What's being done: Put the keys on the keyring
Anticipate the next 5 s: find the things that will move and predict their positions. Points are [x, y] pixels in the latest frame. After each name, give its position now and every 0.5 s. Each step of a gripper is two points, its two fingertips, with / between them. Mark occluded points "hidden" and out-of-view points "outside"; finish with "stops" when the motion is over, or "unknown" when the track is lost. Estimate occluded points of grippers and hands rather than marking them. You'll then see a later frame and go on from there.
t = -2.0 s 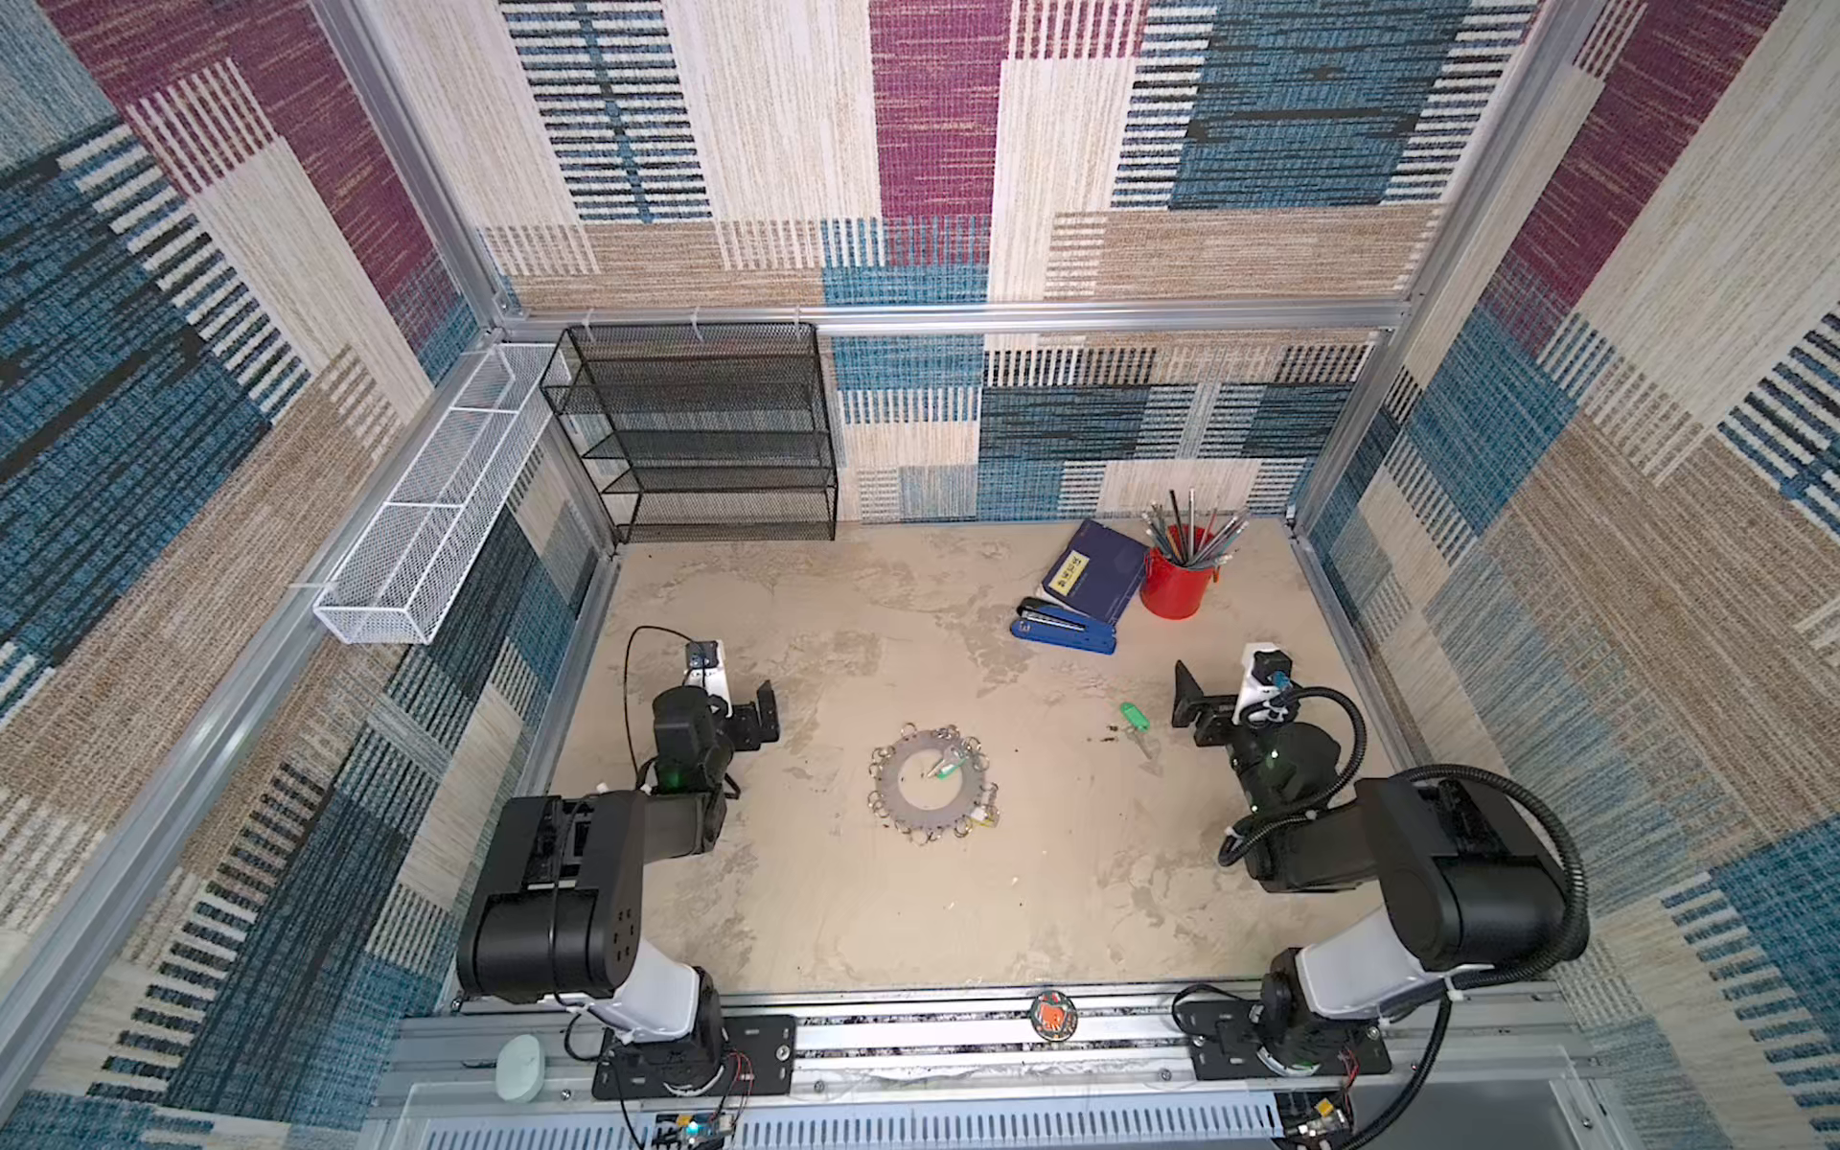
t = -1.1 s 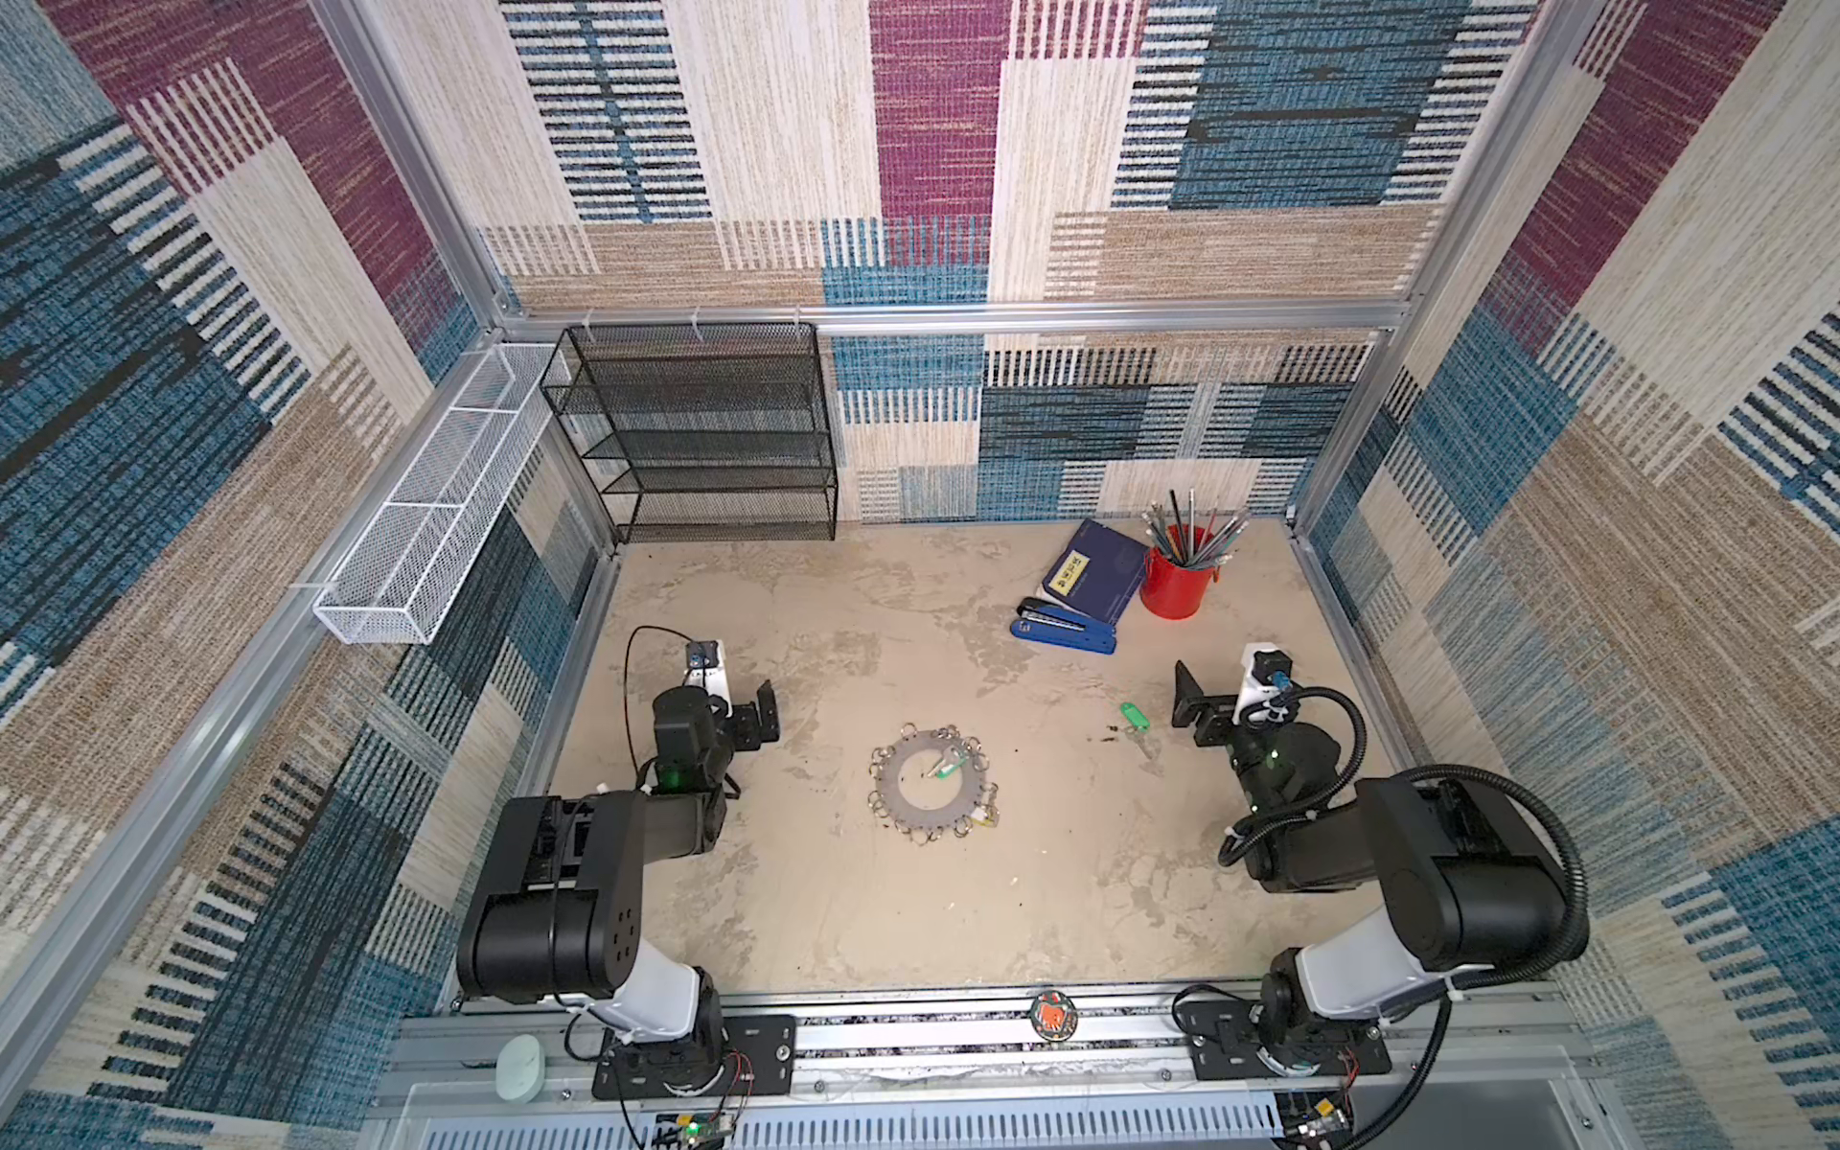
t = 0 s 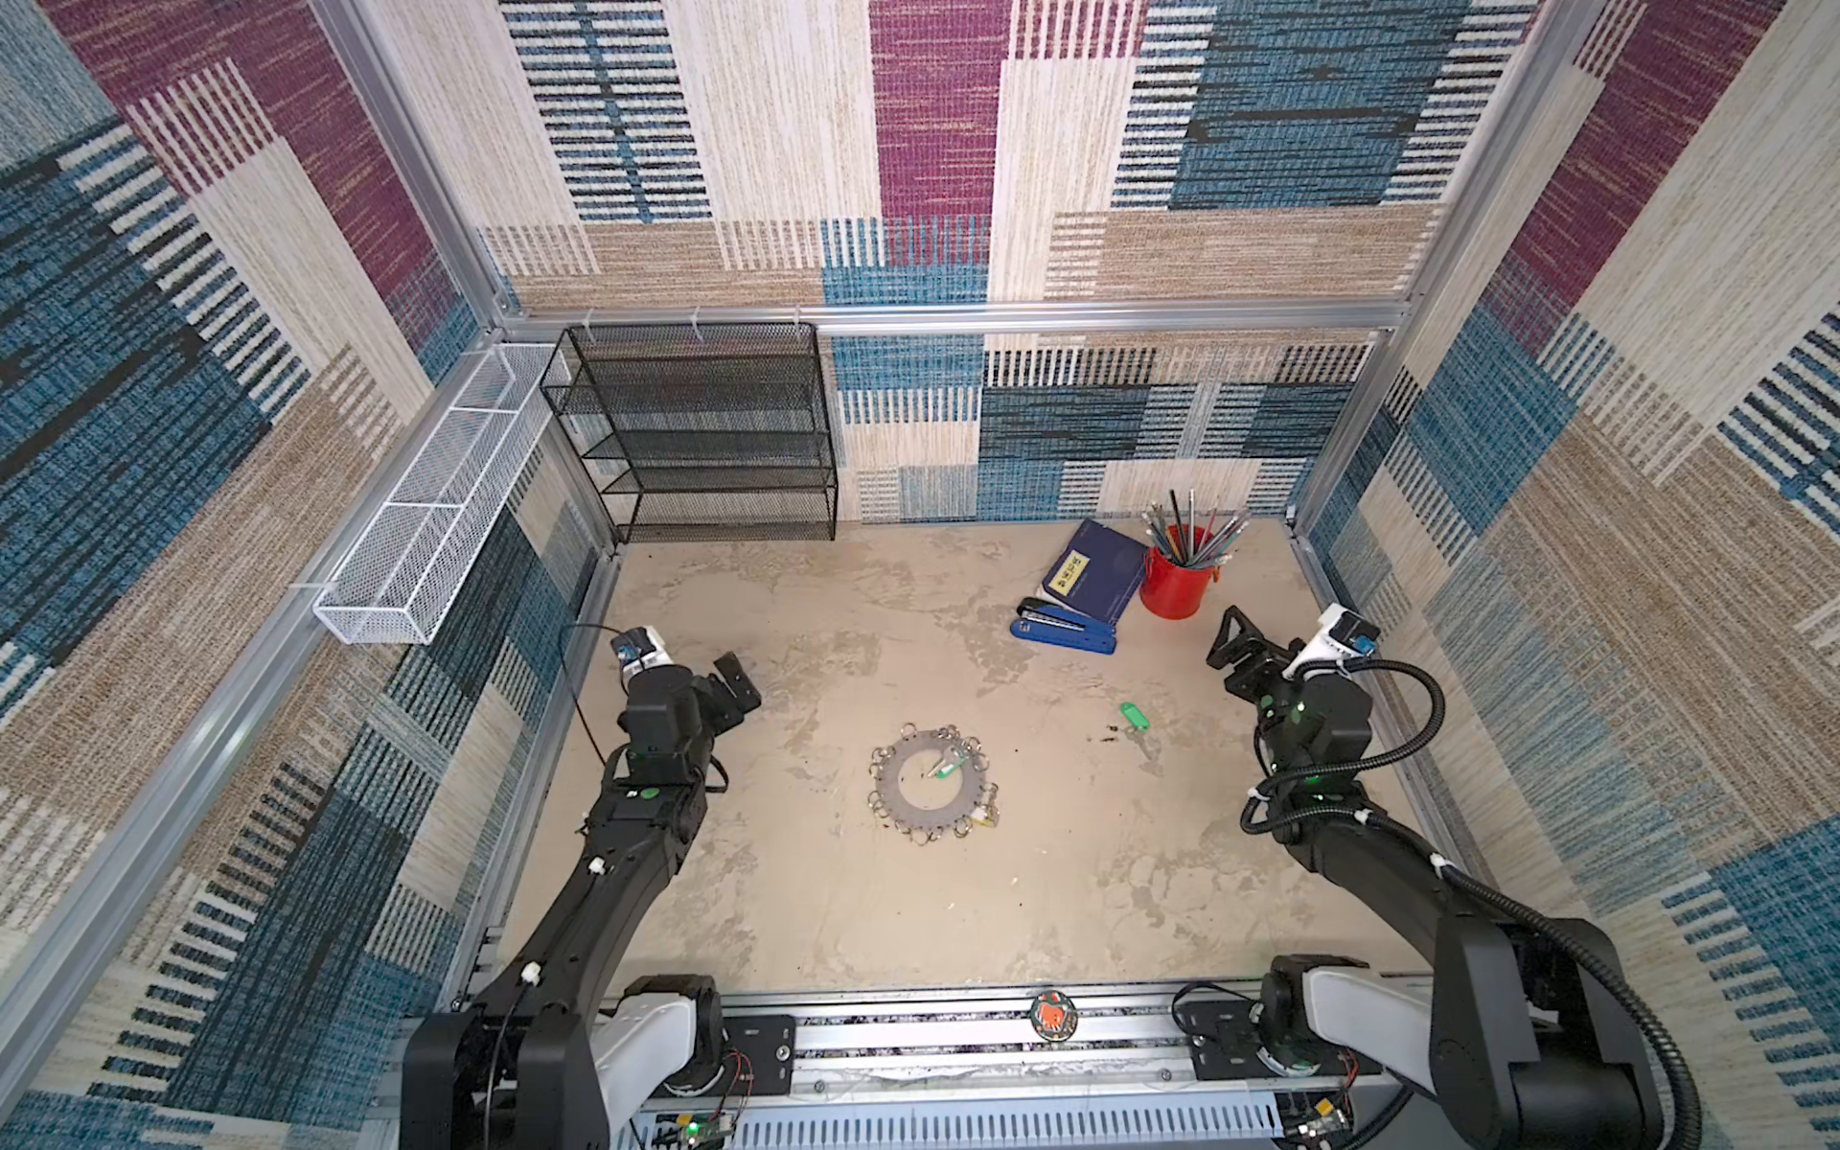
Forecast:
large metal keyring with tagged keys: [931, 782] [931, 782] [931, 782] [931, 780] [931, 773] [929, 756] [891, 724] [946, 733] [957, 742] stops
left gripper: [733, 653]/[716, 664] [845, 745]/[839, 765] [877, 805]/[880, 825] [878, 801]/[883, 817] [881, 787]/[884, 801] [886, 762]/[888, 773] [900, 707]/[894, 716] [926, 707]/[920, 713] [940, 713]/[931, 719] [933, 718]/[924, 721] [940, 730]/[931, 733]
right gripper: [1230, 604]/[1239, 618] [1078, 638]/[1090, 664] [1009, 701]/[1024, 716] [1003, 705]/[1014, 719] [1002, 706]/[1013, 721] [1003, 704]/[1015, 719] [1009, 701]/[1021, 719] [1009, 701]/[1021, 719] [1000, 716]/[1009, 730] [1027, 704]/[997, 749] [1018, 701]/[986, 759]

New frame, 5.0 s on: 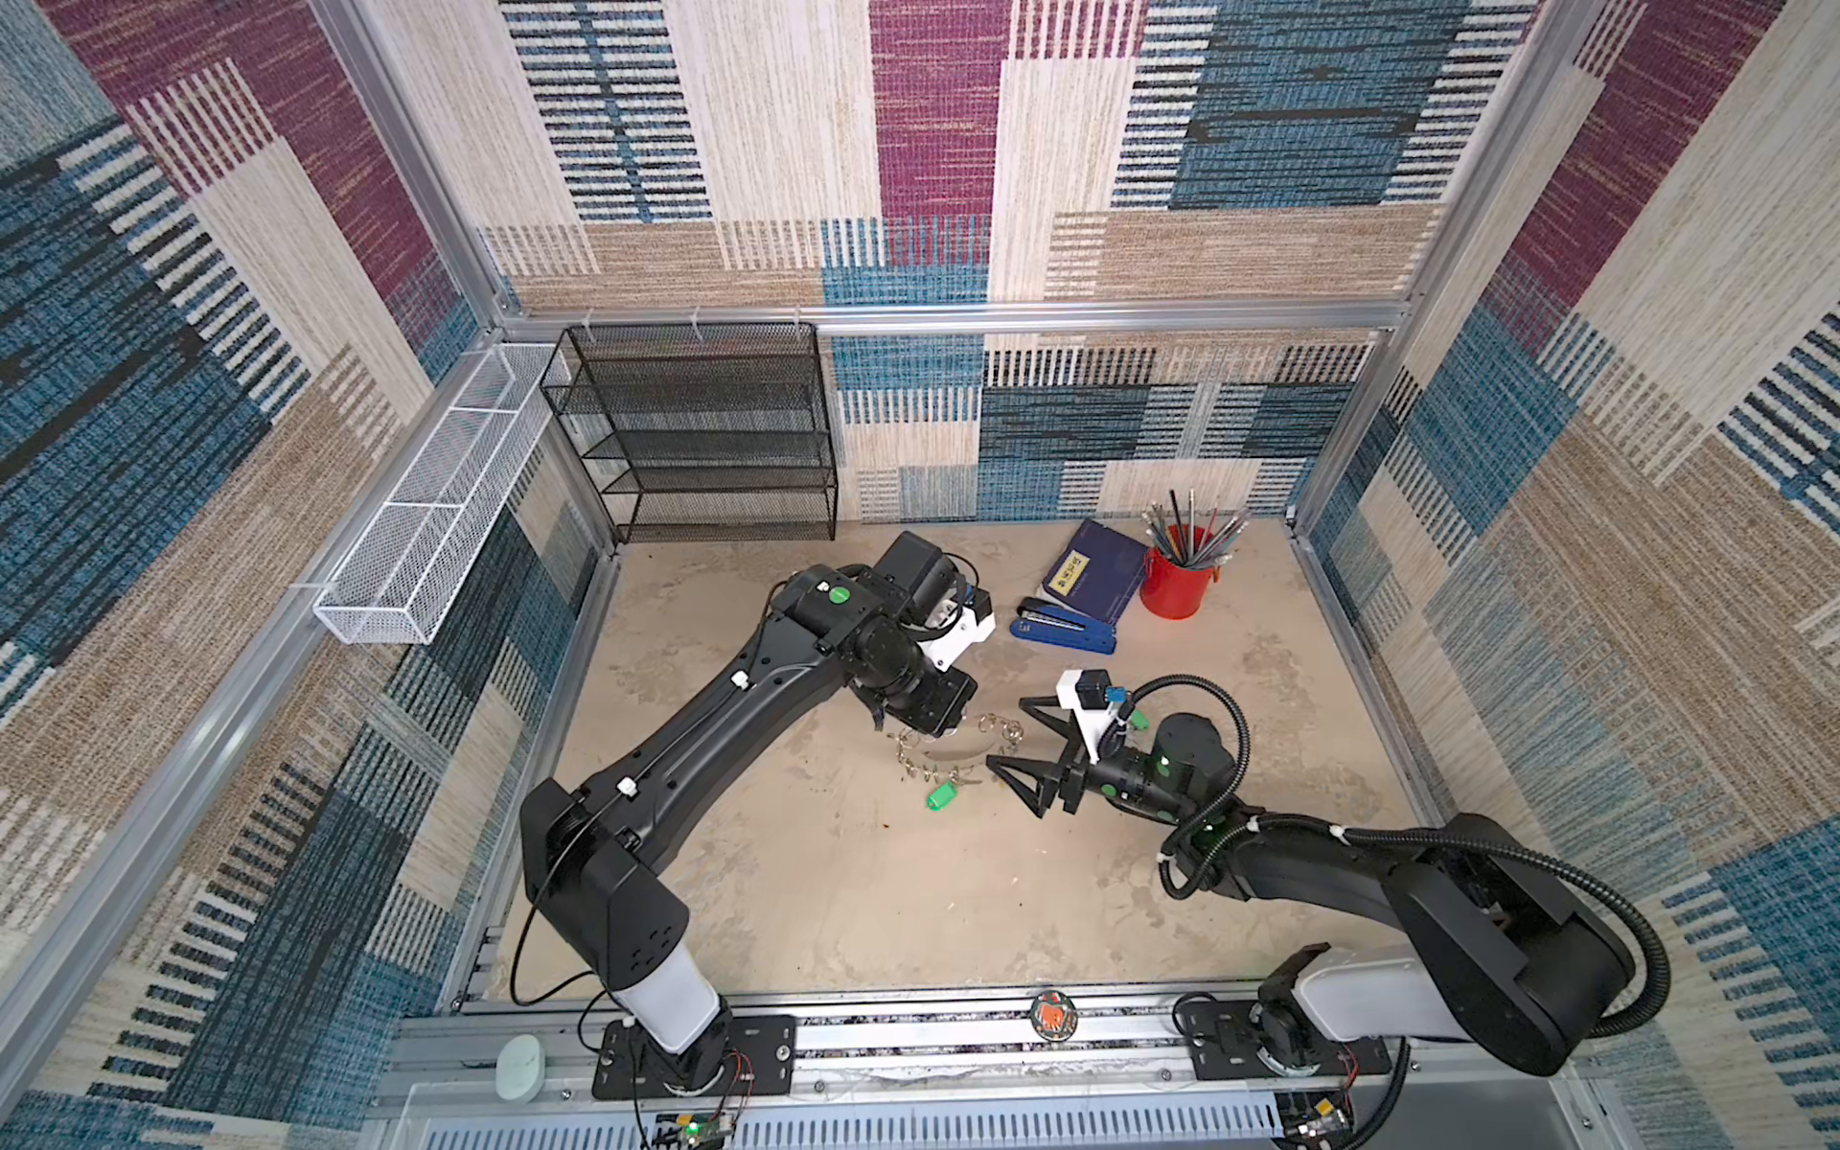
large metal keyring with tagged keys: [955, 747] [957, 750] [950, 754] [963, 761] [983, 753] [986, 733] [1000, 719] [1009, 738] [1009, 749] [1003, 756] [992, 757]
left gripper: [940, 730]/[931, 733] [940, 730]/[931, 733] [941, 730]/[933, 734] [952, 726]/[947, 732] [977, 696]/[975, 704] [986, 673]/[986, 681] [1000, 676]/[1000, 684] [1012, 686]/[1012, 694] [1014, 698]/[1014, 706] [1007, 710]/[1007, 719] [1000, 710]/[1000, 719]
right gripper: [1018, 701]/[986, 759] [1004, 720]/[986, 752] [981, 744]/[981, 753] [988, 740]/[988, 748] [1003, 724]/[1003, 733] [1006, 707]/[1006, 716] [1041, 684]/[1021, 716] [1024, 664]/[1017, 694] [1009, 683]/[1009, 700] [1011, 694]/[1008, 712] [1008, 710]/[1005, 731]

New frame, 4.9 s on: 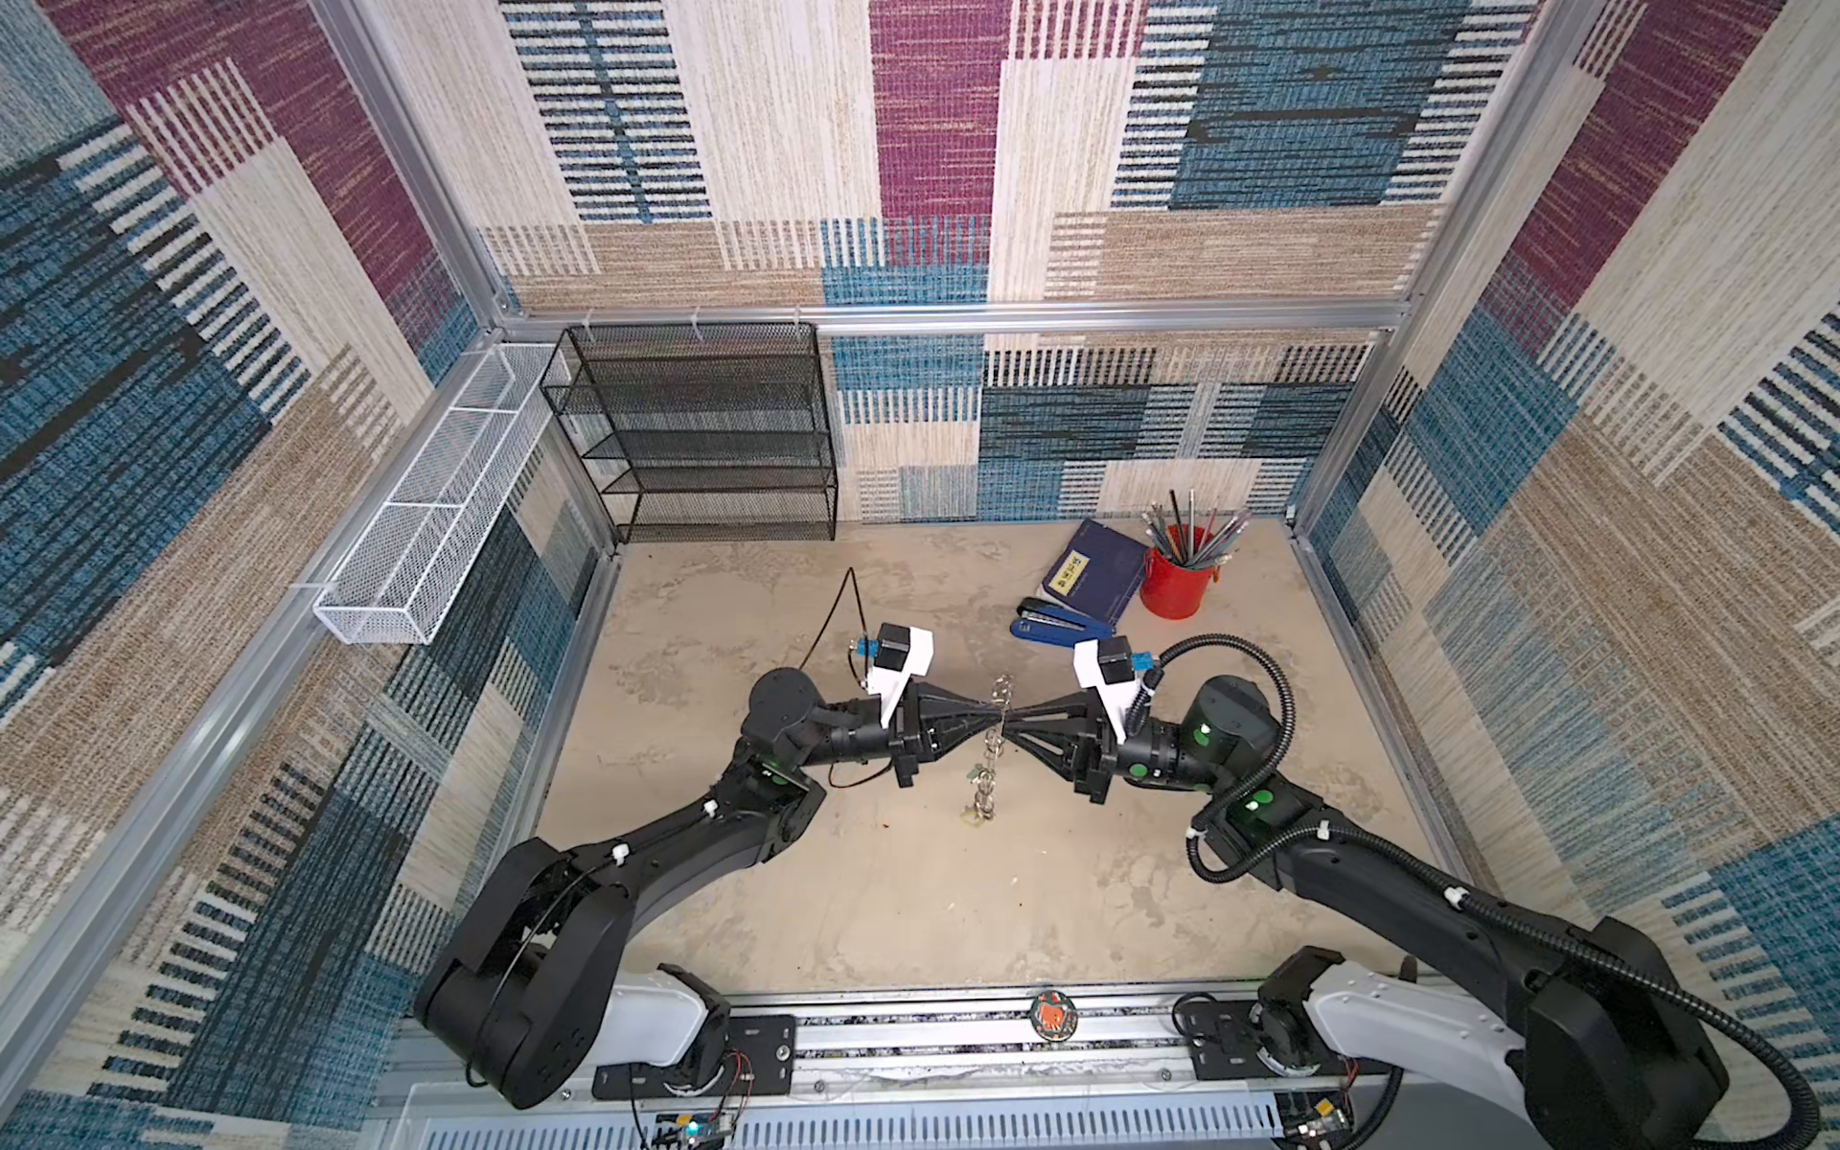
right gripper: [1006, 710]/[1003, 730] [1015, 707]/[1012, 733] [1009, 707]/[1006, 730] [1004, 710]/[1004, 721] [1003, 717]/[1003, 726] [1001, 712]/[1001, 720] [996, 715]/[996, 723] [995, 718]/[995, 727] [995, 719]/[995, 727] [1010, 708]/[1005, 733] [1041, 685]/[1026, 715]

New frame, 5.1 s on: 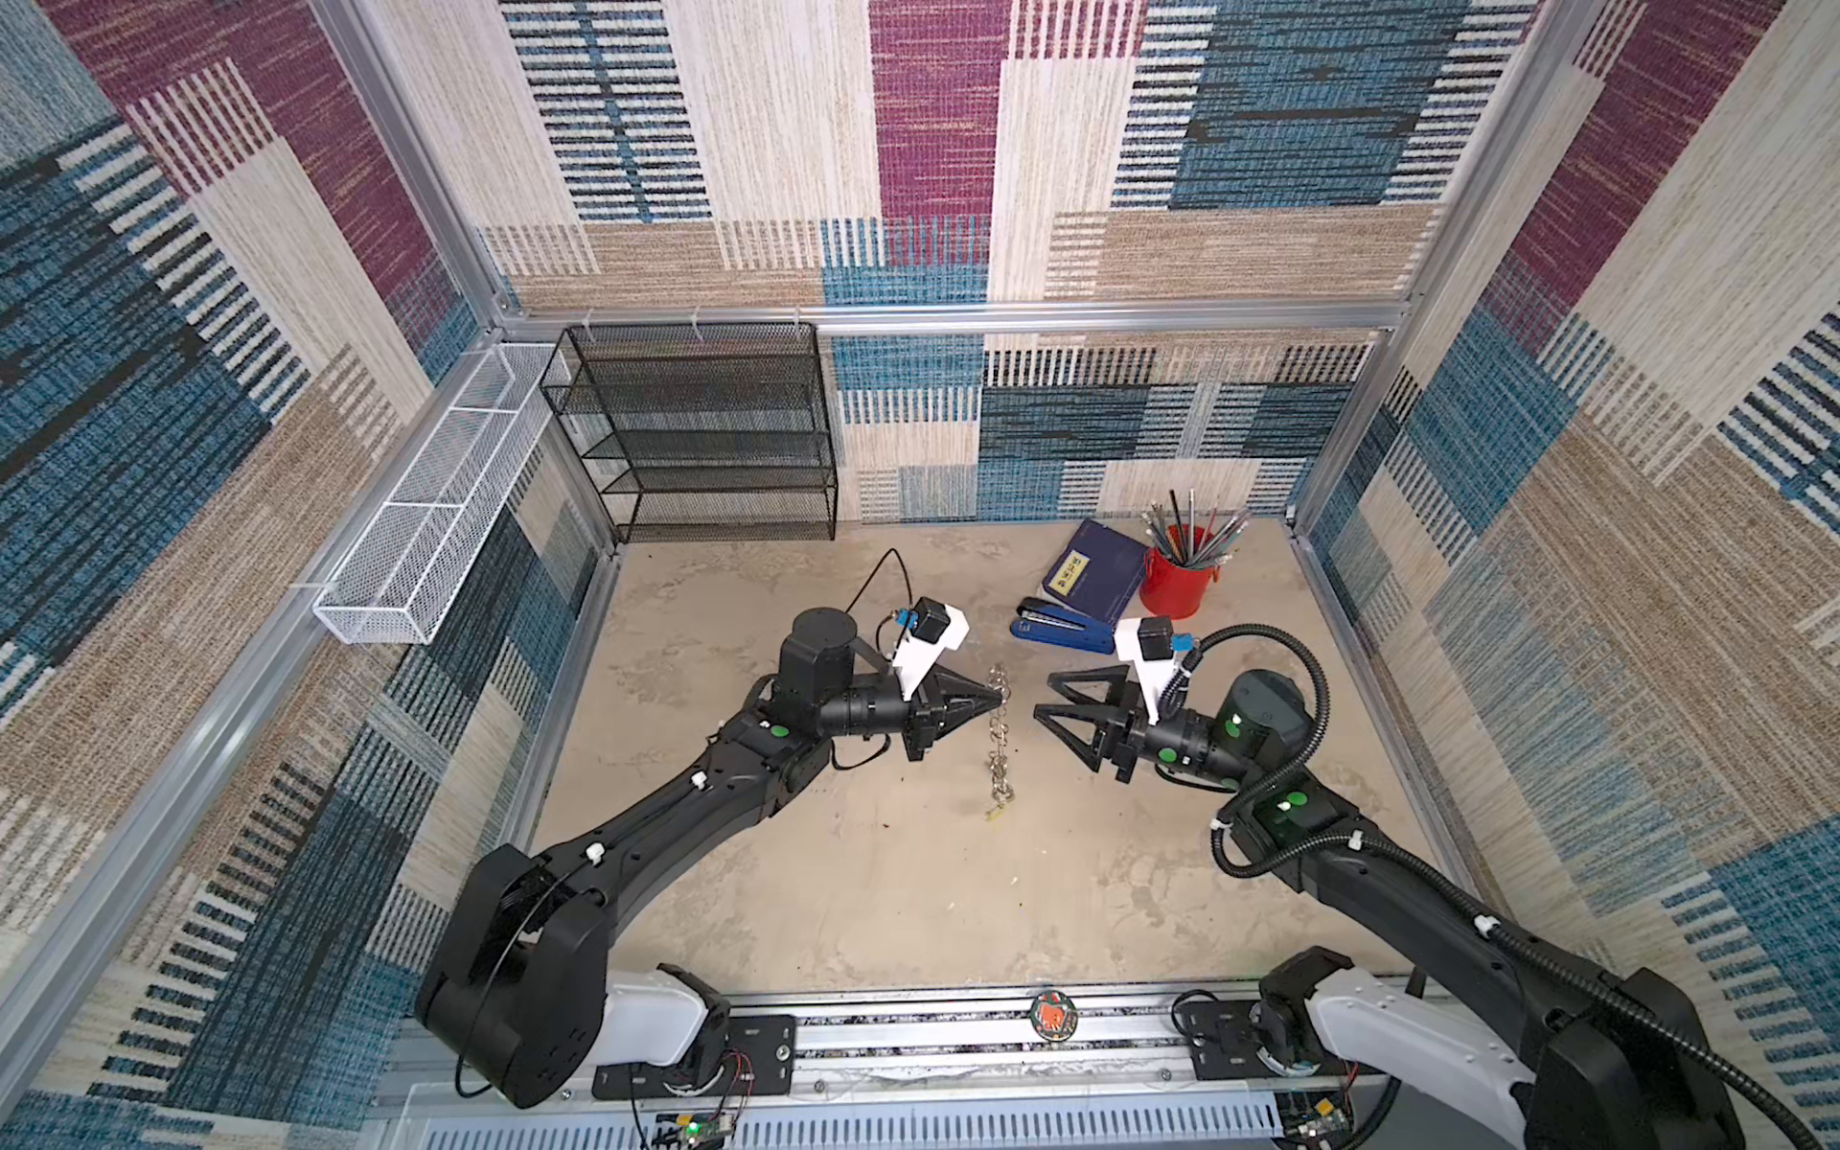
large metal keyring with tagged keys: [1000, 742] [1006, 745] [1012, 765] [1012, 752] [1009, 738] [1002, 761] [1003, 759] [990, 778] [998, 761] [997, 785] [995, 783]
left gripper: [1003, 693]/[1003, 701] [1012, 690]/[1012, 699] [1021, 704]/[1021, 713] [1021, 697]/[1023, 721] [1013, 713]/[1014, 737] stops
right gripper: [1049, 678]/[1032, 710] [1032, 684]/[1024, 713] [1024, 693]/[1021, 704] [1024, 695]/[1023, 704] [1014, 706]/[1014, 714] [1009, 712]/[1009, 721] stops

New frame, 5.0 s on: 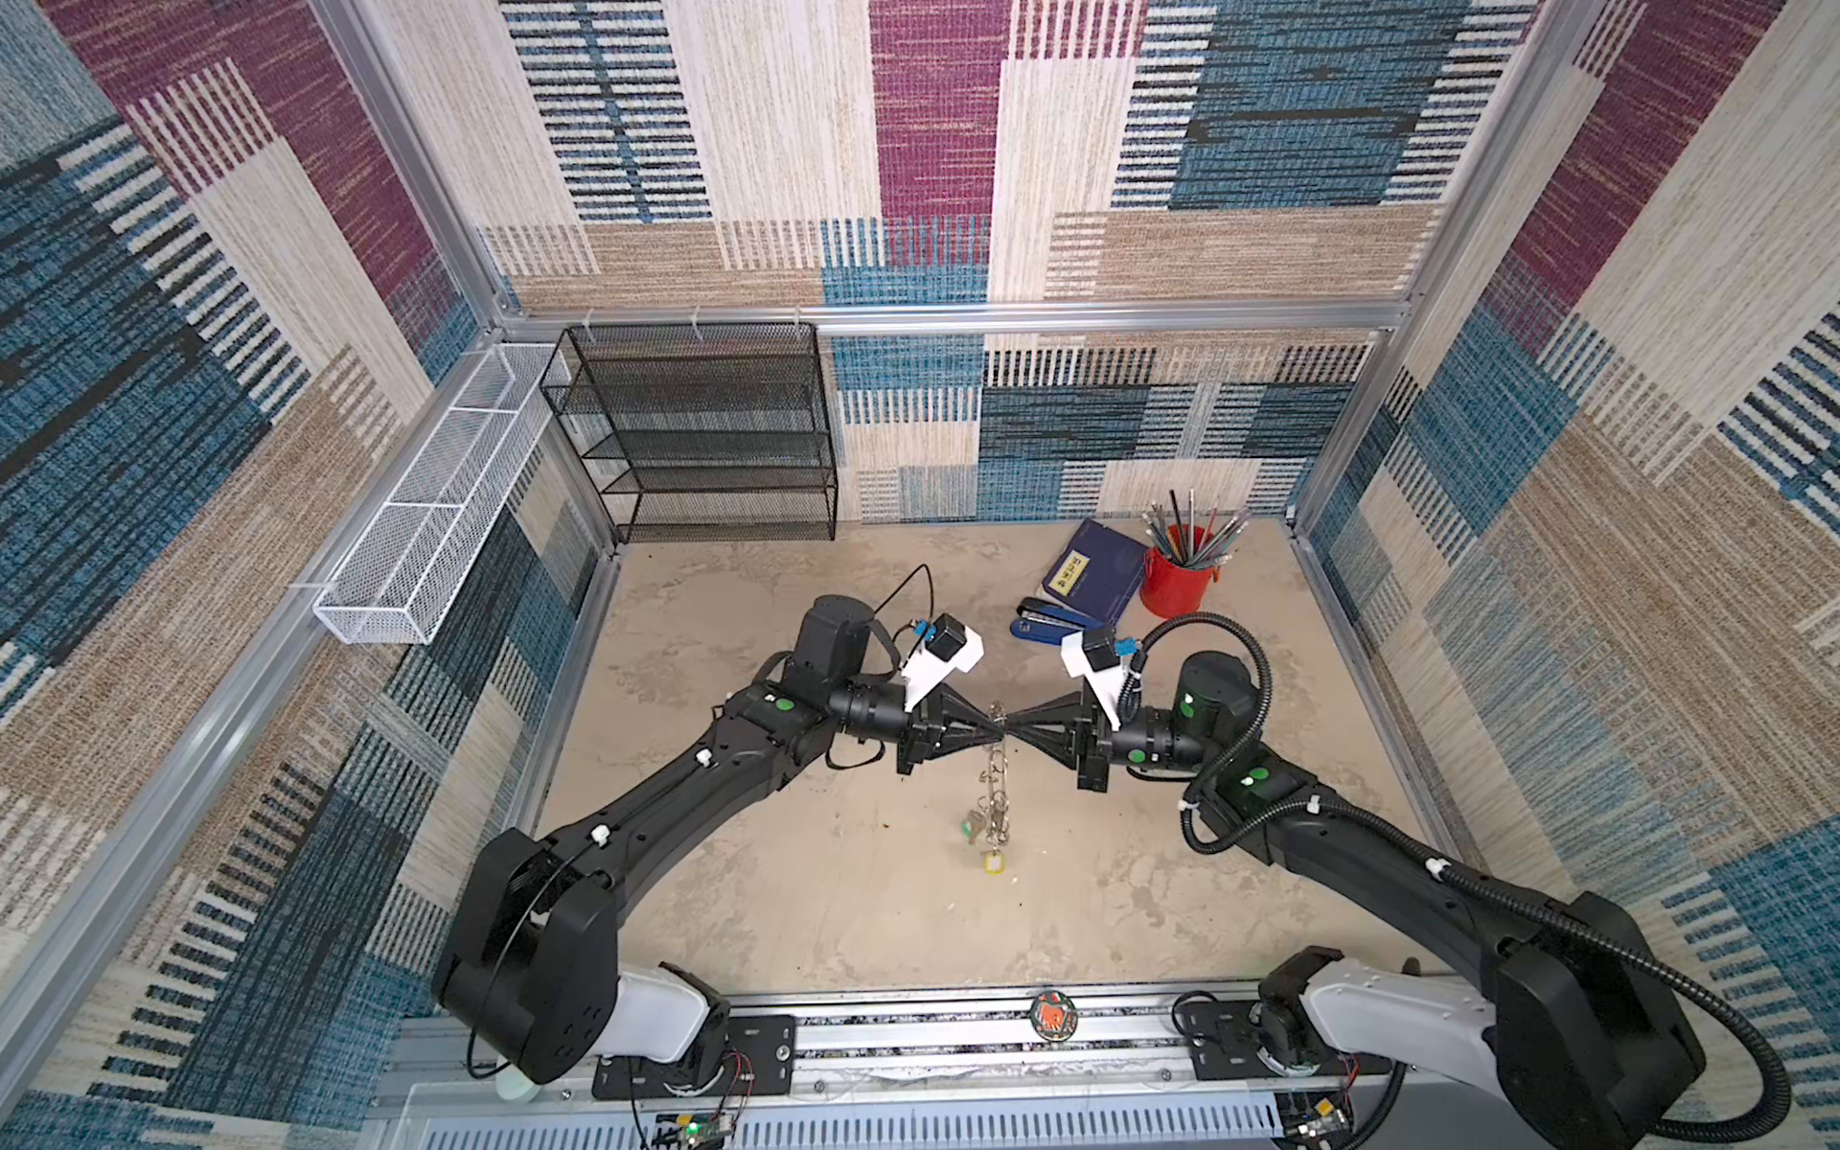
right gripper: [1003, 719]/[1003, 727] [1025, 689]/[1013, 716] [1078, 642]/[1044, 684] [1091, 658]/[1075, 699] [1104, 675]/[1106, 713] [1090, 686]/[1072, 712] [1045, 704]/[1032, 724] [1017, 713]/[1018, 728] stops

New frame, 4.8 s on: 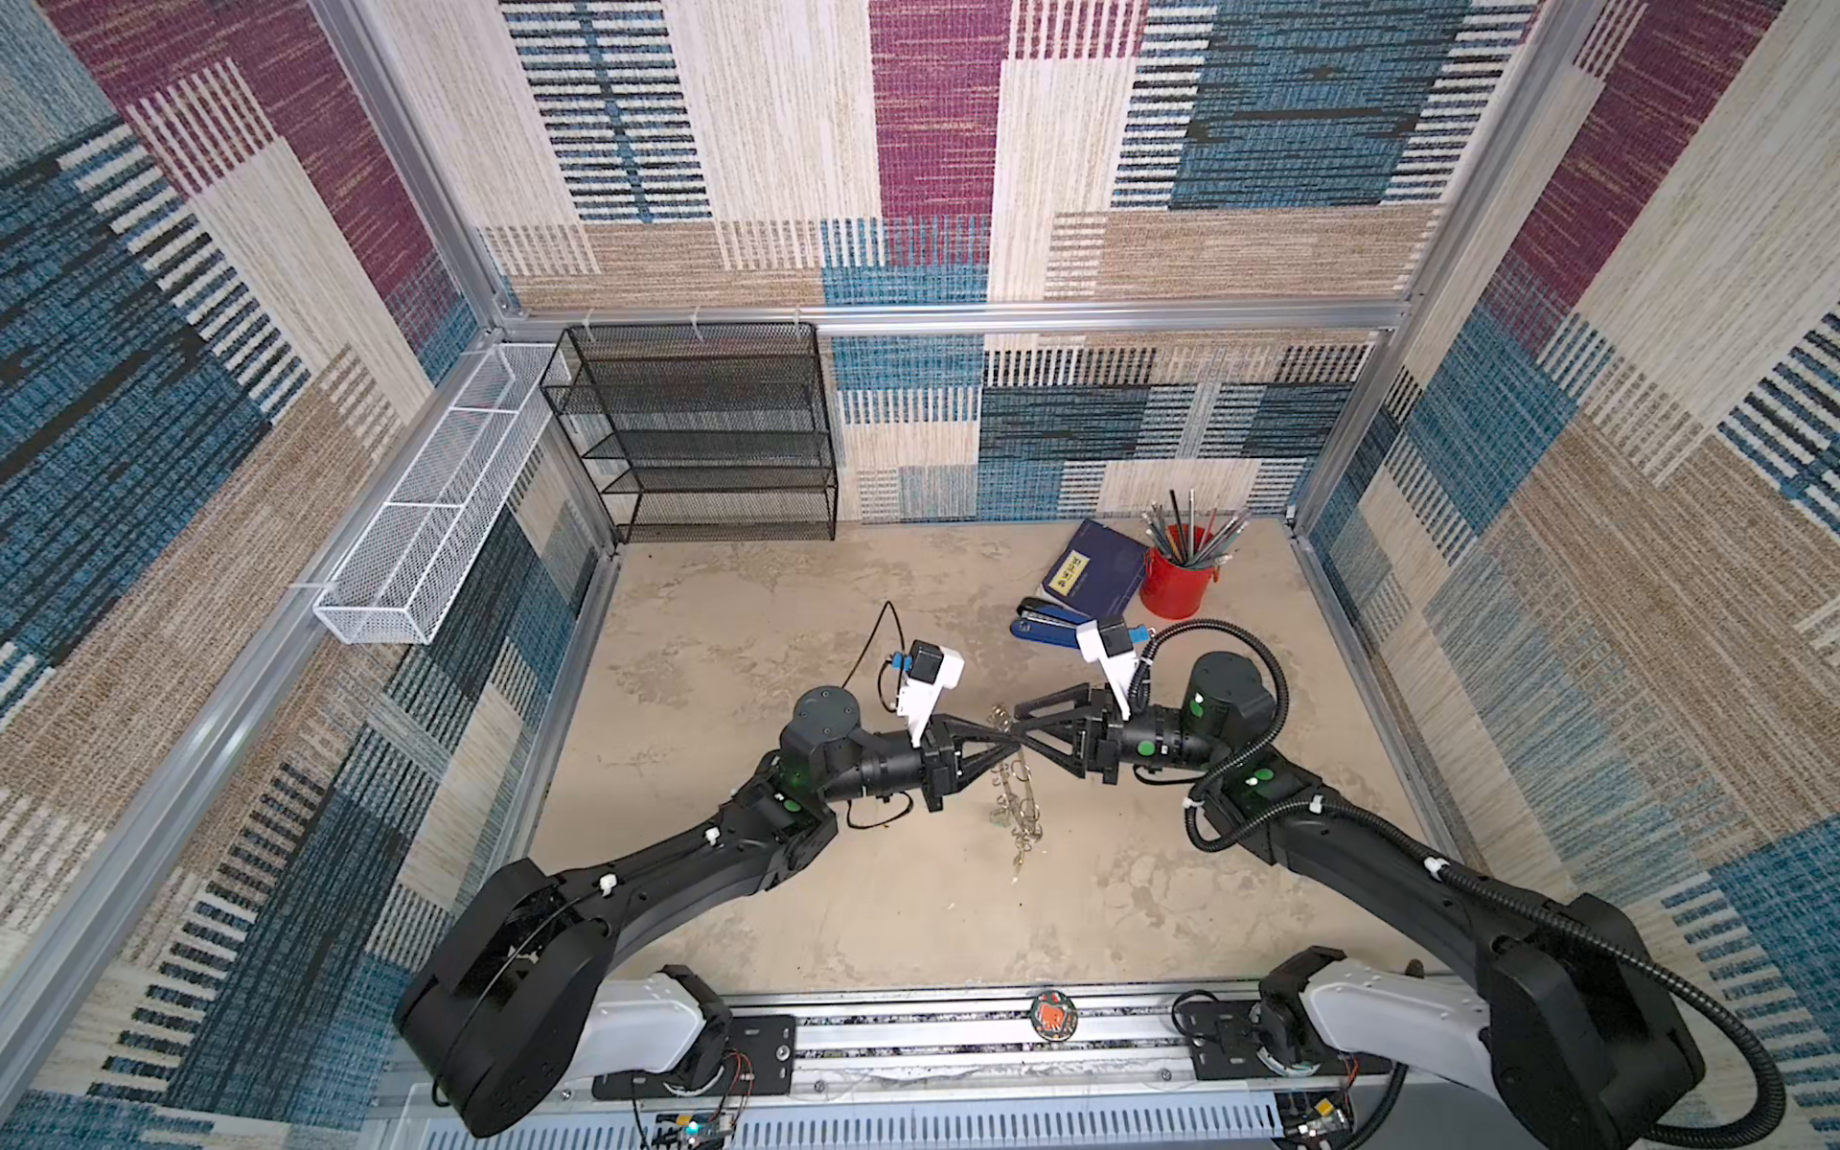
large metal keyring with tagged keys: [1015, 785] [1026, 782] [995, 796] [998, 791] [1003, 789] [1006, 790] [995, 789] [983, 788] stops
left gripper: [1021, 736]/[1021, 745] [1018, 739]/[1018, 747] [1009, 736]/[1009, 745] [1011, 738]/[1011, 746] [1011, 739]/[1011, 747] [1006, 739]/[1006, 747] [993, 738]/[993, 746] [981, 737]/[981, 745] stops
right gripper: [1015, 707]/[1009, 727] [1012, 722]/[1012, 730] [1012, 719]/[1012, 730] [1012, 722]/[1012, 734] [1017, 716]/[1016, 732] [1041, 695]/[1037, 723] [1076, 702]/[1078, 728] [1111, 709]/[1119, 733] [1131, 715]/[1143, 738] [1129, 714]/[1139, 732] [1127, 710]/[1134, 724]

